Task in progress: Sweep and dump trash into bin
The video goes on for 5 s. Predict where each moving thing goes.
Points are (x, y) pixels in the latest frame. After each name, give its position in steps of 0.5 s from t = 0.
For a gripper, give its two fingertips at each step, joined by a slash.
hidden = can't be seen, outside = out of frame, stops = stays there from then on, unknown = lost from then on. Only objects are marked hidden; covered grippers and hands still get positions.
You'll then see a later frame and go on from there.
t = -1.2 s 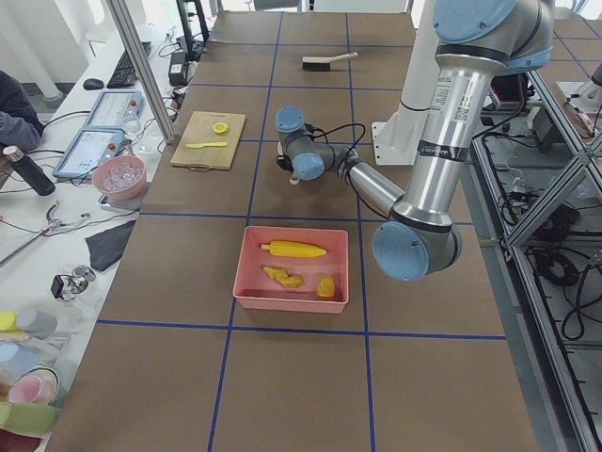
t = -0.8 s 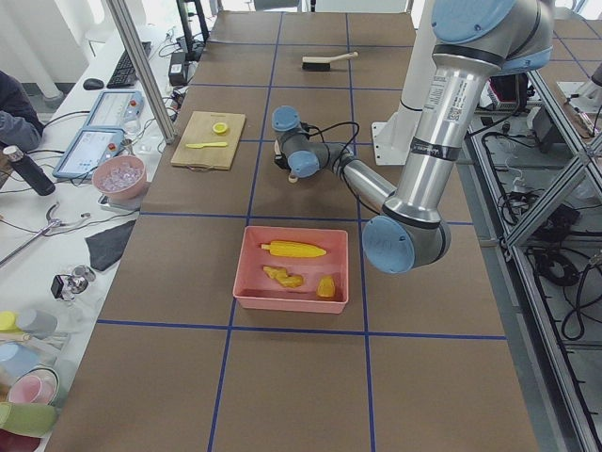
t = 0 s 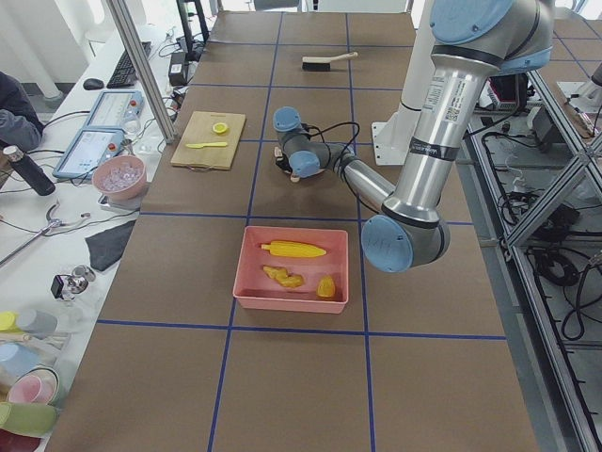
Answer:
robot's left gripper: (294, 174)/(302, 174) (293, 173)/(304, 173) (287, 170)/(309, 171) (270, 191)/(296, 190) (267, 231)/(291, 219) (281, 264)/(295, 240) (286, 310)/(292, 281) (308, 344)/(306, 310) (310, 347)/(305, 311) (283, 334)/(278, 300) (283, 338)/(281, 304)
robot's right gripper: (315, 9)/outside (317, 7)/outside (316, 7)/outside (313, 5)/outside (305, 5)/outside (303, 5)/outside (303, 6)/outside stops

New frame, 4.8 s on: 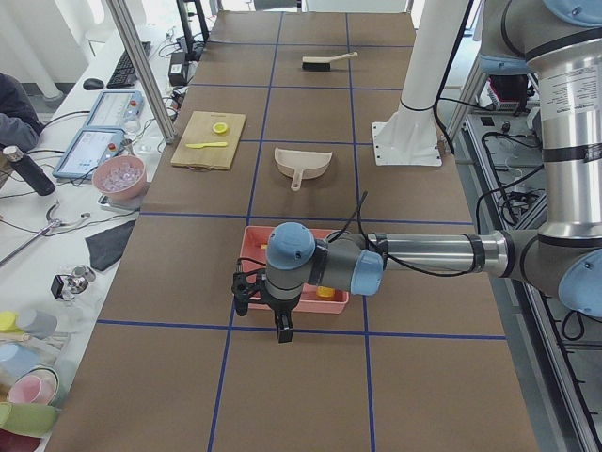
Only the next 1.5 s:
robot's left gripper: (282, 335)/(277, 301) (283, 342)/(283, 308) (281, 343)/(282, 309) (289, 347)/(289, 312)

